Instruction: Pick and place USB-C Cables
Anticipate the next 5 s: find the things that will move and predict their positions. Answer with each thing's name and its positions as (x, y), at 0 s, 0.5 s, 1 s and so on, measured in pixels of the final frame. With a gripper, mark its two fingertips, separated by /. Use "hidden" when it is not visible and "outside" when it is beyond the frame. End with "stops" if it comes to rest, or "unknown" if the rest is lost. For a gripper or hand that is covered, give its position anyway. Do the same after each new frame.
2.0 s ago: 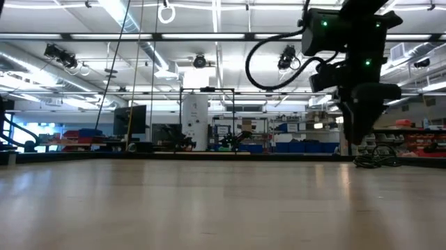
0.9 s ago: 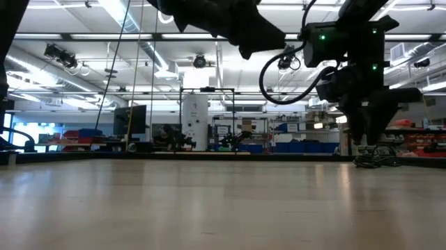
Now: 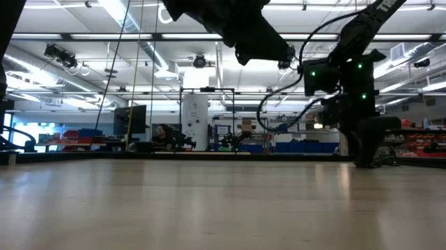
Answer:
coiled black USB-C cable: (377, 158) (375, 157) (346, 119) (323, 85) (316, 47) hidden hidden hidden hidden hidden hidden
robot's left gripper: (286, 58)/(286, 48) (286, 58)/(287, 48) (273, 75)/(274, 67) (247, 93)/(248, 90) (290, 43)/(293, 37) (279, 10)/(284, 7) outside outside outside outside outside
robot's right gripper: (367, 165)/(358, 160) (371, 169)/(368, 167) (344, 135)/(344, 135) (304, 71)/(304, 71) (297, 24)/(297, 25) outside outside outside outside outside outside

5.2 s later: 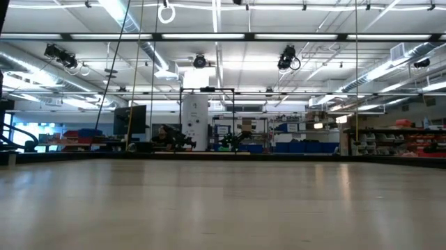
robot's left gripper: outside (162, 9)/(161, 3) outside outside outside outside outside (224, 12)/outside outside outside outside
robot's right gripper: outside outside outside outside outside outside outside/(323, 2) outside/(398, 24) outside outside outside

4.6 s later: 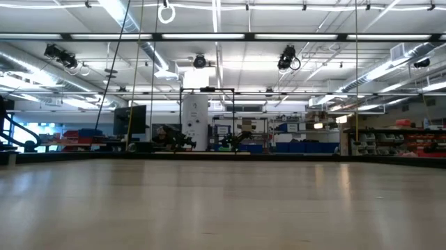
bundled red braided USB-C cable: hidden hidden hidden hidden hidden hidden (392, 14) (341, 20) (336, 19) (328, 20) (318, 18)
robot's left gripper: outside outside outside outside outside outside outside outside (260, 10)/(266, 3) outside outside
robot's right gripper: outside outside outside outside outside outside (397, 15)/(393, 16) (351, 35)/(349, 35) (346, 29)/(344, 30) (339, 34)/(336, 34) (340, 34)/(337, 35)

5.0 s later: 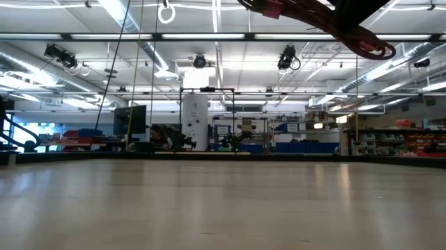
bundled red braided USB-C cable: (318, 18) (300, 33) (187, 29) (32, 92) hidden hidden hidden hidden hidden hidden hidden
robot's left gripper: outside (252, 11)/(252, 10) outside outside outside outside outside (96, 21)/(83, 21) (201, 70)/(203, 72) (219, 91)/(219, 91) (220, 32)/(220, 32)
robot's right gripper: (340, 34)/(337, 35) (362, 28)/(339, 36) (389, 34)/(347, 48) (382, 39)/(343, 49) (368, 47)/(333, 53) (364, 46)/(331, 53) (362, 44)/(331, 52) (339, 42)/(320, 47) (316, 71)/(311, 66) (311, 99)/(311, 99) (290, 48)/(290, 48)

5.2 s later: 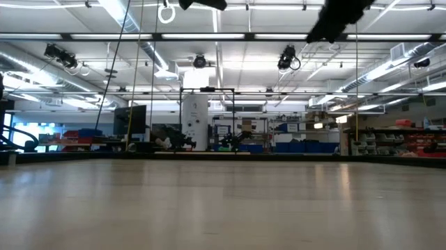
robot's left gripper: (226, 10)/(226, 9) outside outside outside (168, 4)/(168, 4) (147, 36)/(147, 36) (126, 35)/(125, 35) (118, 52)/(118, 52) (117, 39)/(117, 39) (118, 42)/(117, 41) (118, 43)/(117, 41)
robot's right gripper: (307, 40)/(307, 40) (332, 50)/(332, 50) (339, 79)/(339, 79) (343, 86)/(343, 86) (340, 86)/(340, 86) (344, 81)/(344, 81) (350, 74)/(349, 74) (356, 71)/(356, 71) (360, 49)/(360, 49) outside/(340, 0) outside

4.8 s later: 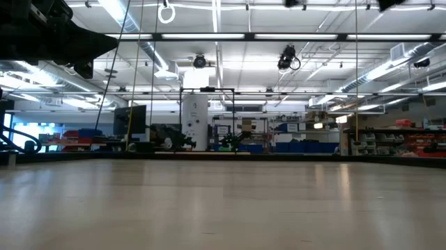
coiled black USB-C cable: hidden hidden hidden hidden hidden hidden hidden (66, 167) (155, 158) (216, 162) (232, 161)
bundled red braided USB-C cable: hidden hidden hidden hidden hidden hidden hidden (46, 144) (150, 144) (208, 147) (224, 147)
translucent teal plastic bin: hidden hidden hidden hidden hidden hidden hidden (66, 145) (153, 144) (213, 149) (229, 149)
robot's left gripper: (118, 42)/(117, 41) (118, 48)/(117, 46) (117, 20)/(116, 18) (46, 75)/(45, 74) outside outside outside outside (169, 154)/(168, 154) (219, 155)/(219, 155) (237, 157)/(237, 157)
robot's right gripper: outside outside (202, 6)/(202, 6) (342, 70)/(342, 70) (375, 50)/(374, 50) (378, 40)/(377, 41) (393, 31)/(393, 32) (391, 28)/(390, 28) (405, 15)/(404, 15) (415, 14)/(414, 15) outside

